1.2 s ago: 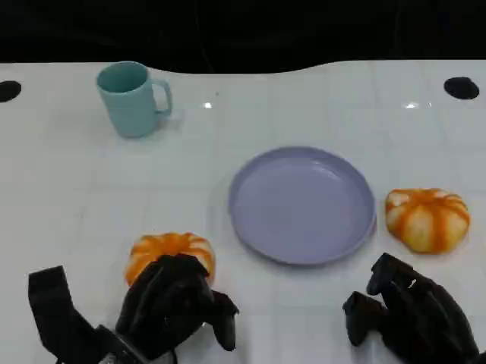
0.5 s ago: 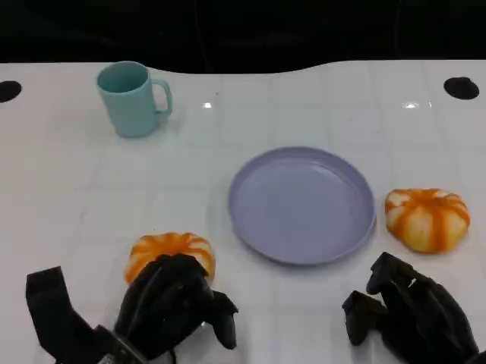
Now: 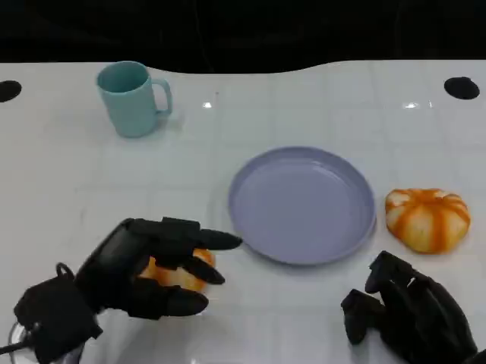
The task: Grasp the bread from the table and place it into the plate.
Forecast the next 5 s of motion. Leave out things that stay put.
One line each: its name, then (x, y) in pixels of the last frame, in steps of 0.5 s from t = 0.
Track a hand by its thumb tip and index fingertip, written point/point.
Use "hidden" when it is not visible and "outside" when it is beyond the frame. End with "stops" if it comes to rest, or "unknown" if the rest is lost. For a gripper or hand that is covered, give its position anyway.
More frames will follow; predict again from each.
orange-striped bread bun: (170, 265) (170, 266) (171, 268) (173, 267) (175, 264) (176, 261) (182, 253) (198, 202) (234, 171) (277, 176) (301, 193)
hand on the left: (207, 303)/(241, 242) (192, 303)/(225, 221) (180, 302)/(208, 212) (176, 296)/(192, 239) (183, 285)/(190, 238) (189, 265)/(186, 236) (181, 256)/(186, 236) (183, 205)/(195, 186) (222, 175)/(232, 155) (273, 177)/(274, 158) (279, 197)/(295, 153)

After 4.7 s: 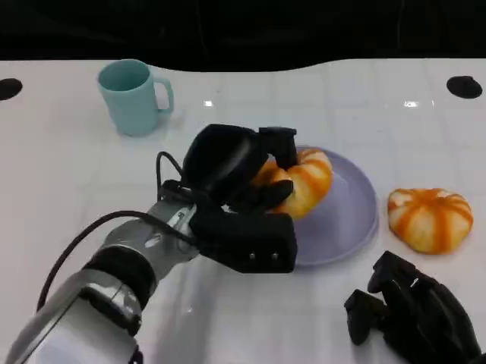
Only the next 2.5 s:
orange-striped bread bun: (292, 185) (307, 199) (313, 205) stops
hand on the left: (292, 185)/(289, 167) (270, 206)/(300, 144) (258, 238)/(286, 174) (251, 279)/(255, 238) (242, 347)/(226, 297) (235, 356)/(219, 303)

